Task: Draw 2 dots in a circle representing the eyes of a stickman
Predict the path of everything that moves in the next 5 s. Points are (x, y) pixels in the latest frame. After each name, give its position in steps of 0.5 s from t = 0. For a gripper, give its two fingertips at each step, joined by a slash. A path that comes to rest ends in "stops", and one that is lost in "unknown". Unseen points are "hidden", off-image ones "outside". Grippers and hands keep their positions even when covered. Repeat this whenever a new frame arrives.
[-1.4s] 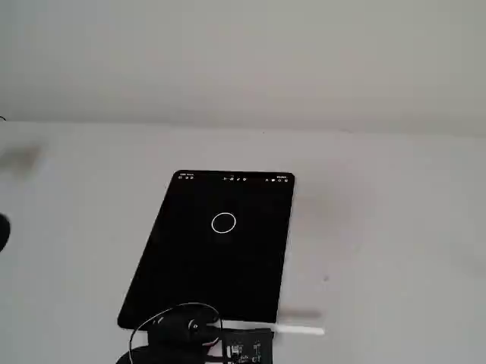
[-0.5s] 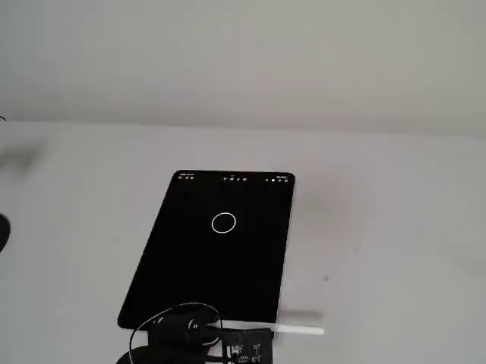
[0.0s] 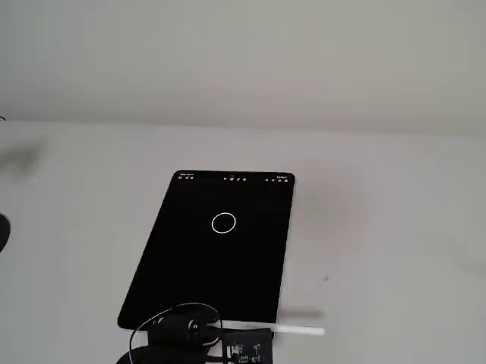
white stylus: (249, 327) (225, 275) (200, 223) (205, 180) (218, 164) (219, 165) (218, 167) (217, 172) (215, 174) (215, 175) (220, 164)
black gripper: (202, 326)/(202, 317) (194, 290)/(198, 285) (187, 255)/(193, 253) (202, 217)/(210, 216) (217, 199)/(225, 198) (218, 199)/(226, 198) (216, 201)/(224, 200) (215, 205)/(223, 204) (214, 207)/(222, 206) (213, 208)/(222, 207) (213, 198)/(221, 198)

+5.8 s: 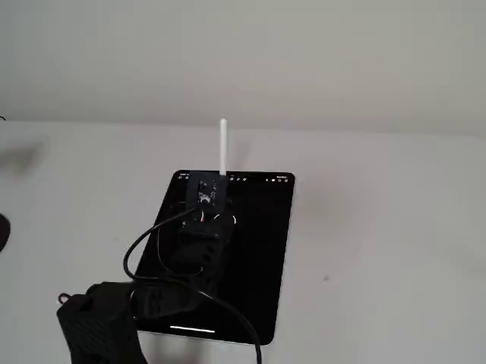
white stylus: (223, 170) (224, 174) (223, 174) (248, 159) (254, 167) (223, 232) (222, 285) (228, 322) (229, 334) stops
black gripper: (219, 204)/(227, 204) (221, 208)/(229, 208) (221, 207)/(229, 206) (224, 182)/(225, 176) (209, 180)/(207, 169) (170, 240)/(168, 229) (171, 291)/(170, 281) (180, 324)/(180, 314) (182, 335)/(182, 325) stops

